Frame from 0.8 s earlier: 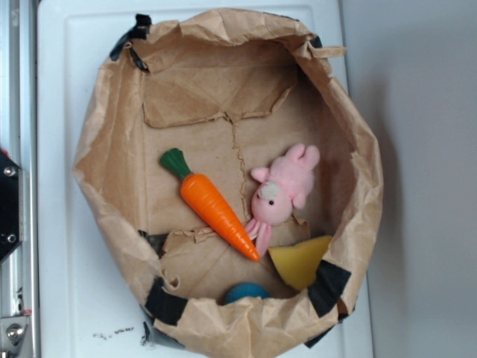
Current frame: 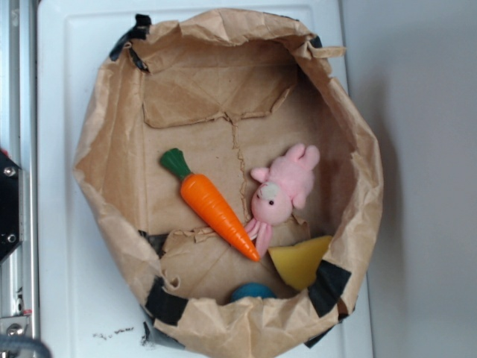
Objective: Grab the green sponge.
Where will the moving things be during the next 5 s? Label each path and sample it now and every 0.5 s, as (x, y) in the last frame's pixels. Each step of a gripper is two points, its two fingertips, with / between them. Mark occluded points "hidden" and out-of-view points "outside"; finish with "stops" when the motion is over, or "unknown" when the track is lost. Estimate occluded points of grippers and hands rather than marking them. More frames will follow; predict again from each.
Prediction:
yellow-green sponge: (300, 261) (300, 261) (300, 261) (295, 262) (298, 261) (300, 261) (302, 262) (307, 261) (313, 260) (320, 258) hidden
black robot gripper: outside outside (93, 149)/(101, 265) (196, 173)/(202, 277) (253, 161)/(249, 260) (252, 150)/(244, 241) (260, 174)/(253, 261) (275, 188)/(271, 274) (289, 190)/(287, 276) (303, 197)/(308, 280) (309, 207)/(318, 280)

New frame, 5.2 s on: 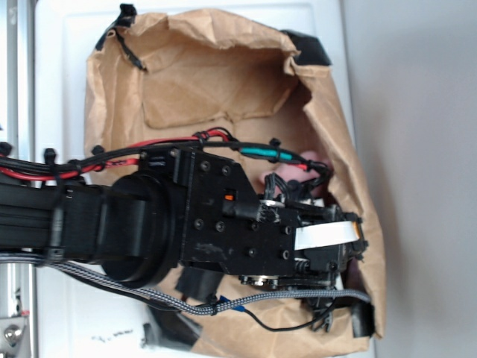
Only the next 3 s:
yellow-green sponge: hidden hidden (316, 248) (309, 252) (303, 252) (293, 250) (279, 247)
black robot gripper: (309, 210)/(320, 280) (306, 185)/(309, 270) (302, 160)/(297, 261) (301, 179)/(292, 268) (319, 198)/(307, 276) (321, 208)/(308, 275) (311, 214)/(300, 266)

